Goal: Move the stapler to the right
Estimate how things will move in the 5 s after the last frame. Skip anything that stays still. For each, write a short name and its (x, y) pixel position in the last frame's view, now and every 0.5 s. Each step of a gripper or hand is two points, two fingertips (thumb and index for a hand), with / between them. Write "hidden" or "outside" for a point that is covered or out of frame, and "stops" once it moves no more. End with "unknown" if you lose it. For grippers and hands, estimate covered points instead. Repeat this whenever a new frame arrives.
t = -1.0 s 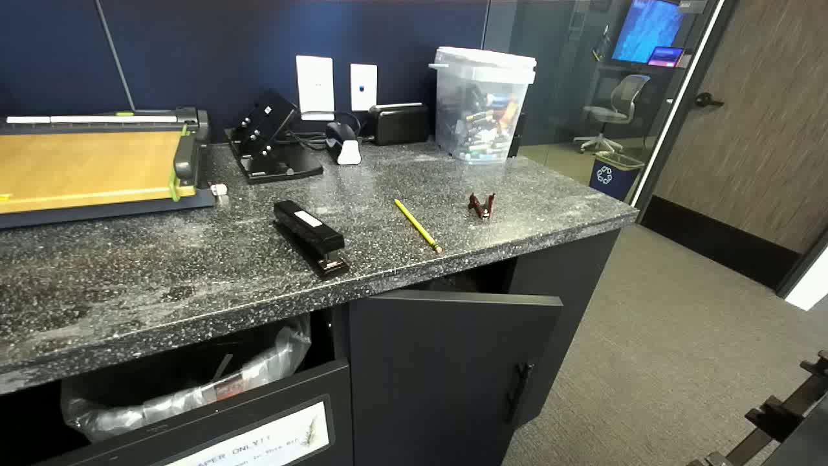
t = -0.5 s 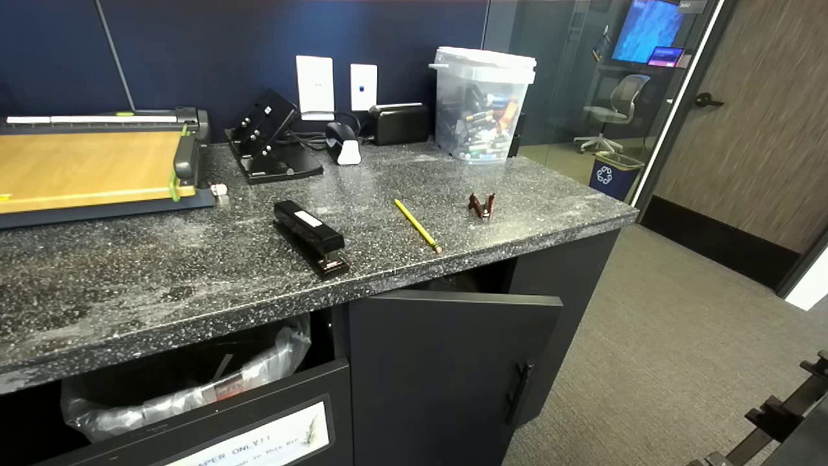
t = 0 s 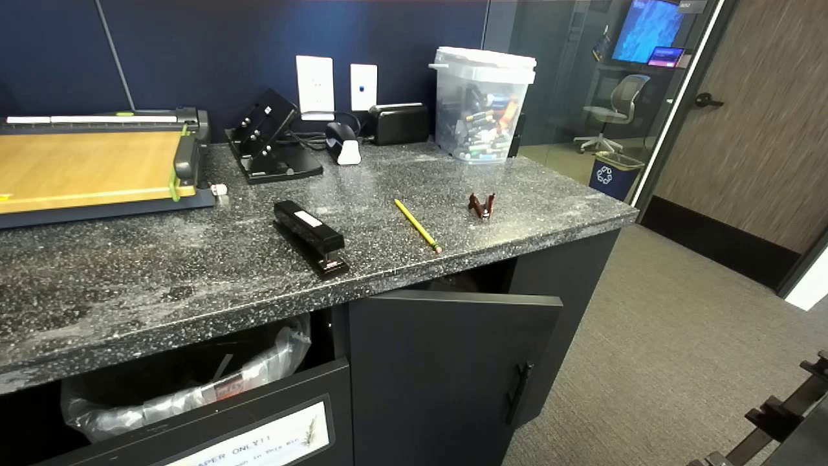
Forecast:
black stapler: (310, 238) (310, 238) (310, 238) (310, 238) (310, 238) (310, 238) (313, 238) (327, 224) (329, 170) (448, 136) (528, 143)
human hand on the left: outside outside outside outside outside outside (621, 130)/(617, 141) (677, 175)/(668, 184) outside outside outside
human hand on the right: outside outside outside outside outside (596, 73)/(599, 79) (679, 76)/(679, 82) (798, 95)/(800, 102) outside outside outside
gripper: outside outside outside (578, 146)/(498, 140) (414, 209)/(331, 209) (356, 228)/(279, 227) (347, 237)/(295, 236) (337, 242)/(313, 242) (332, 167)/(306, 164) (462, 124)/(442, 121) (548, 138)/(531, 135)

